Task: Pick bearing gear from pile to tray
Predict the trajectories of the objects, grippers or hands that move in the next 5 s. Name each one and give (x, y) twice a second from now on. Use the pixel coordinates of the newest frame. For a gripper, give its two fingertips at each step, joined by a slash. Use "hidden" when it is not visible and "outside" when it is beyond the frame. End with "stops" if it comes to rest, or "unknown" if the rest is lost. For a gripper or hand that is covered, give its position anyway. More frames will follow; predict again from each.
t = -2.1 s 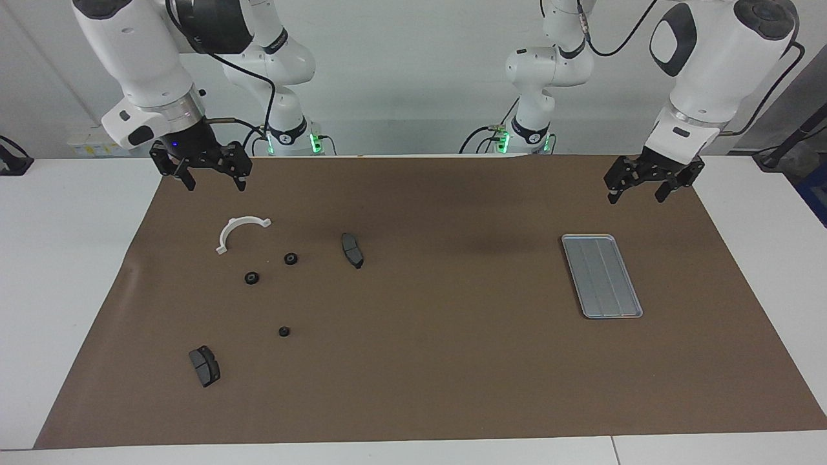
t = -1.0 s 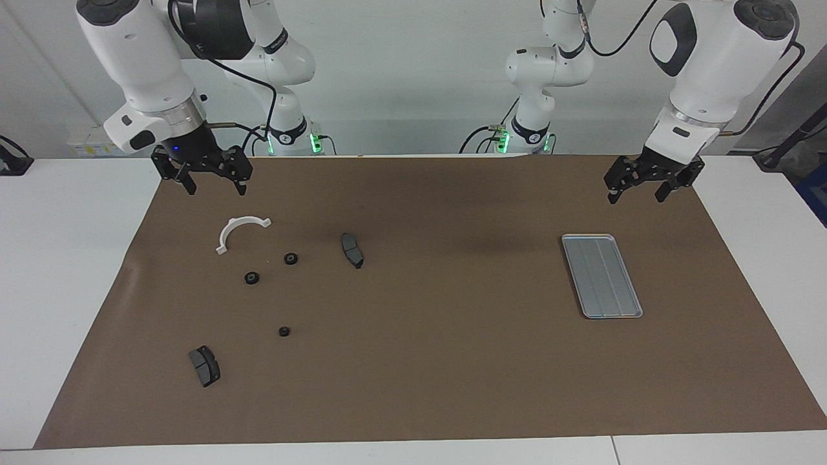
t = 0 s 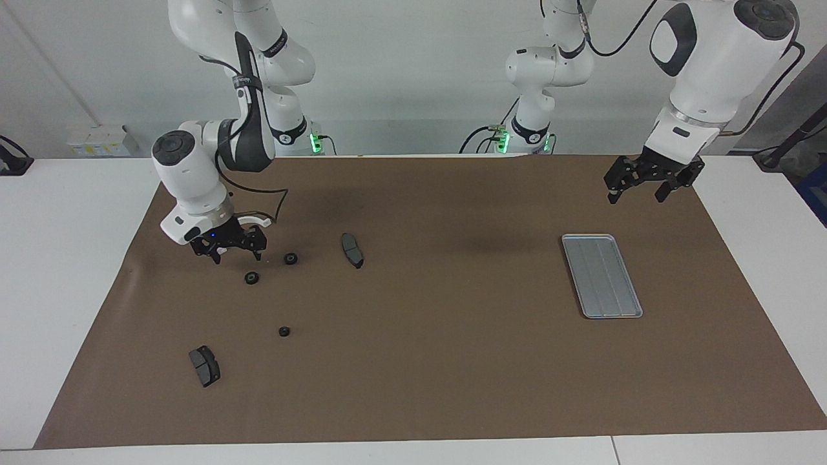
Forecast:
black bearing gear: (252, 278) (252, 278) (252, 278) (252, 278) (251, 278) (284, 277) (352, 273) (396, 279) (421, 286) (431, 286) (437, 283)
robot's left gripper: (616, 199)/(660, 197) (616, 199)/(660, 197) (616, 199)/(660, 197) (616, 199)/(660, 197) (616, 199)/(660, 197) (616, 199)/(660, 197) (616, 199)/(660, 197) (616, 199)/(660, 197) (614, 197)/(659, 195) (570, 194)/(615, 194) (518, 225)/(561, 224)
robot's right gripper: (220, 260)/(257, 257) (225, 277)/(262, 274) (230, 278)/(263, 275) (234, 279)/(263, 276) (243, 280)/(257, 279) (275, 285)/(289, 283) (346, 274)/(359, 274) (397, 281)/(411, 282) (421, 289)/(434, 290) (428, 281)/(445, 281) (404, 282)/(440, 284)

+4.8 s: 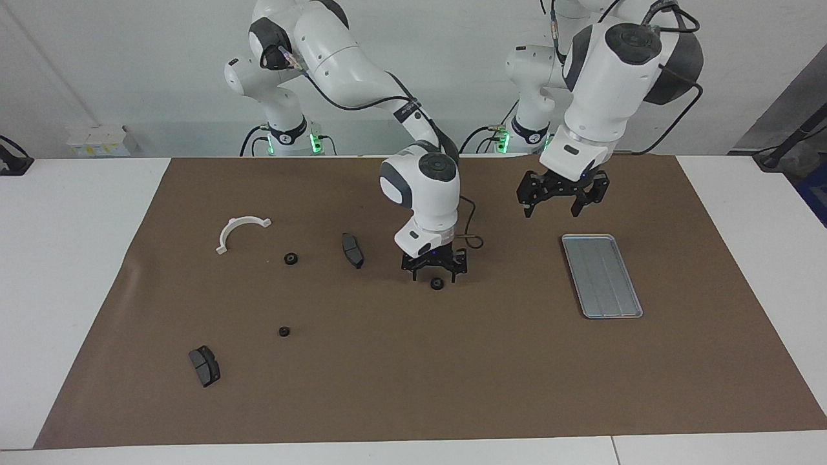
black bearing gear: (437, 283) (437, 283) (437, 283) (437, 283) (437, 283) (437, 283) (437, 283) (437, 283) (441, 286) (449, 289) (596, 287)
black bearing gear: (291, 258) (291, 258) (291, 258) (291, 258) (291, 258) (291, 258) (291, 258) (291, 258) (310, 261) (316, 262) (393, 274)
robot's left gripper: (533, 211)/(576, 210) (494, 242)/(535, 240) (441, 266)/(481, 263) (428, 284)/(463, 282) (424, 282)/(454, 281) (421, 282)/(449, 282) (422, 285)/(447, 285) (427, 286)/(444, 286) (434, 289)/(447, 288) (515, 297)/(529, 296) (593, 287)/(607, 288)
robot's right gripper: (417, 279)/(451, 281) (351, 279)/(388, 282) (295, 260)/(332, 261) (273, 262)/(309, 260) (273, 262)/(307, 260) (278, 259)/(304, 258) (282, 261)/(301, 260) (285, 263)/(298, 262) (305, 265)/(317, 264) (338, 267)/(351, 266) (390, 278)/(403, 278)

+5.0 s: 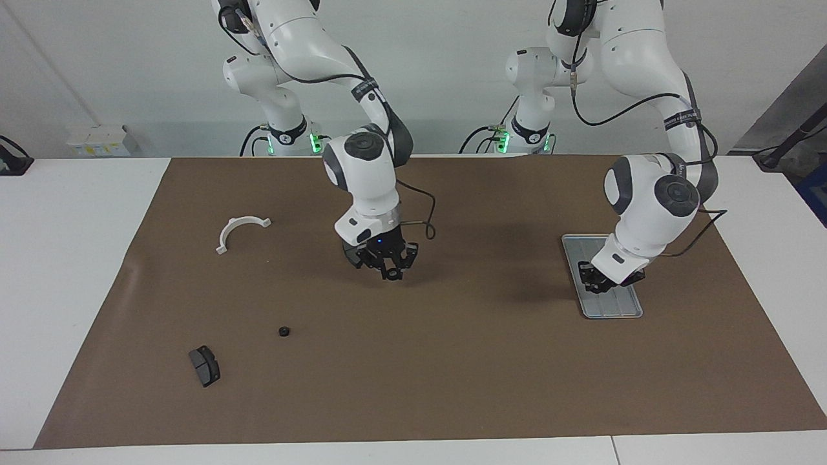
black bearing gear: (392, 274) (422, 278) (433, 280) (433, 280) (433, 280) (433, 280) (433, 280) (433, 280) (433, 280) (438, 281) (494, 284)
small black bearing gear: (284, 332) (284, 332) (284, 332) (284, 332) (284, 332) (284, 332) (284, 332) (284, 332) (285, 331) (303, 321) (360, 302)
robot's left gripper: (591, 288)/(606, 289) (597, 280)/(611, 281) (589, 279)/(619, 282) (541, 287)/(572, 287) (464, 275)/(491, 273) (429, 278)/(456, 278) (420, 282)/(445, 282) (420, 280)/(443, 280) (423, 280)/(441, 280) (426, 280)/(439, 281) (479, 286)/(492, 285)
robot's right gripper: (387, 278)/(401, 278) (426, 282)/(439, 283) (415, 281)/(447, 284) (360, 308)/(397, 309) (296, 329)/(335, 329) (266, 331)/(305, 331) (269, 330)/(302, 330) (280, 332)/(290, 332) (281, 333)/(291, 333) (299, 323)/(309, 322) (352, 307)/(362, 307)

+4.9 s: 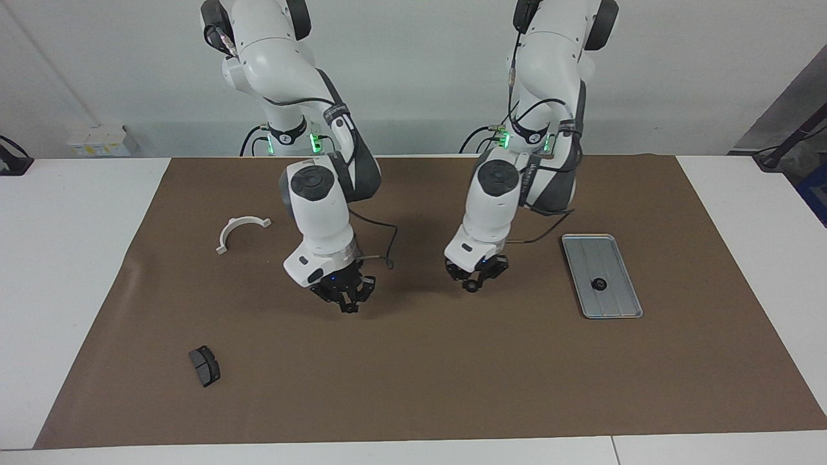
black bearing gear: (472, 285) (588, 280) (612, 269) (602, 268) (593, 267) stops
small black bearing gear: (349, 307) (407, 279) (417, 276) stops
robot's left gripper: (456, 286)/(470, 285) (578, 276)/(592, 277) (605, 266)/(618, 269) (594, 262)/(610, 265) (579, 264)/(614, 271) (481, 260)/(515, 261) (423, 259)/(455, 258) (409, 268)/(437, 266) (404, 277)/(429, 275) stops
robot's right gripper: (340, 311)/(349, 311) (403, 281)/(413, 281) (414, 279)/(423, 278) (401, 278)/(435, 276) (324, 277)/(365, 280) (240, 245)/(285, 249) (187, 208)/(232, 213) (176, 192)/(223, 197) (181, 183)/(227, 188) stops

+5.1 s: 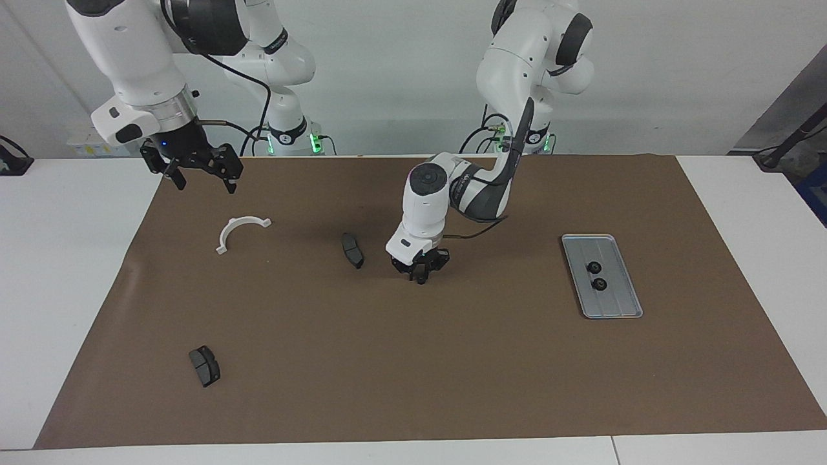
small black bearing gear: (421, 279) (419, 280) (473, 288) (545, 286) (602, 280) (611, 268) stops
robot's left gripper: (411, 278)/(425, 277) (415, 279)/(423, 279) (469, 285)/(478, 284) (564, 282)/(572, 283) (608, 270)/(616, 272) (612, 259)/(620, 261) (602, 255)/(634, 264) (618, 232)/(658, 239) (617, 205)/(663, 212) (615, 191)/(662, 197) (621, 192)/(669, 196)

